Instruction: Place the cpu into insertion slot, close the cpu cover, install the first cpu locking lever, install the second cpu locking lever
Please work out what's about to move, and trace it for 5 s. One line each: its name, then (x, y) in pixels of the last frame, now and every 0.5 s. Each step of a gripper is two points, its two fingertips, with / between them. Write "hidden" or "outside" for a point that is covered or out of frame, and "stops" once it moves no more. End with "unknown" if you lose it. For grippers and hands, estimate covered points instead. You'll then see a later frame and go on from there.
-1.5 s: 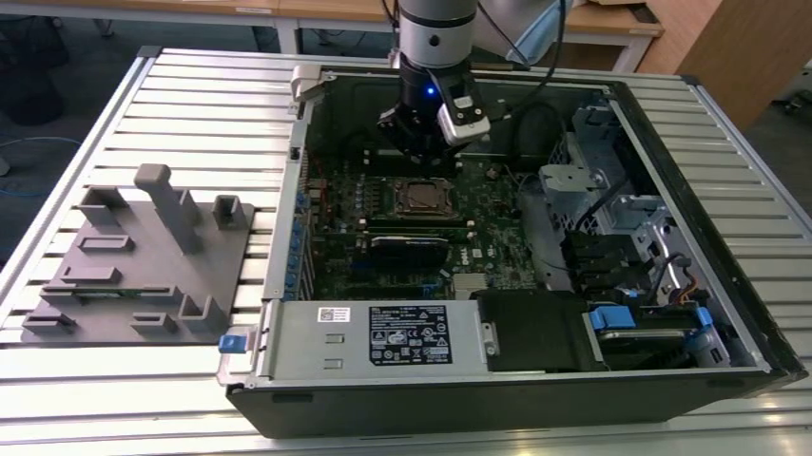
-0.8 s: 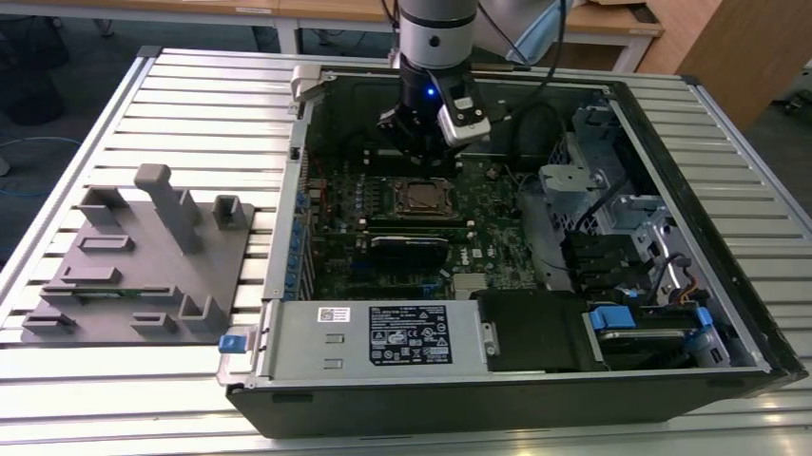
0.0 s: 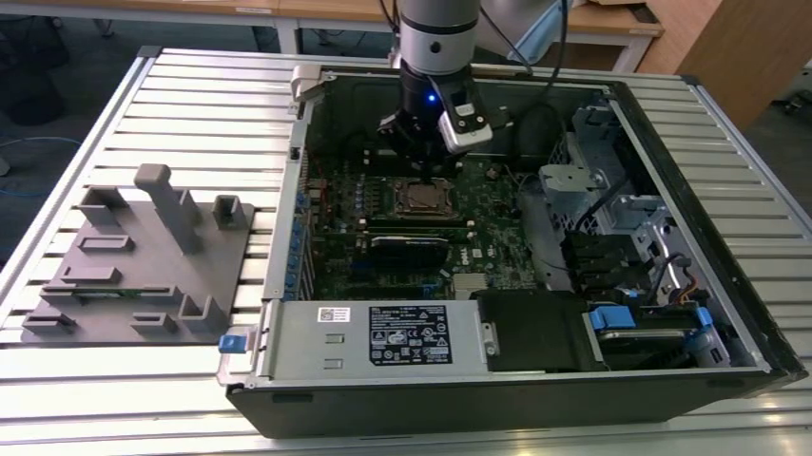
gripper: (427, 189)/(426, 189) (427, 192)/(427, 192) (427, 194)/(427, 194) (428, 196)/(427, 196) (428, 197)/(427, 197) (428, 199)/(428, 199) (428, 201)/(428, 201) stops

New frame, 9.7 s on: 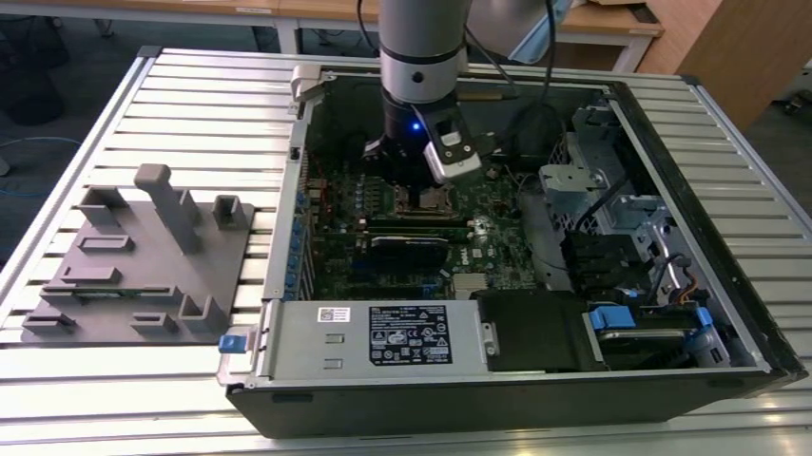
gripper: (415, 211)/(415, 211) (413, 211)/(413, 211) (411, 213)/(411, 213) (409, 214)/(409, 214) (407, 215)/(407, 215) (405, 216)/(405, 216) stops

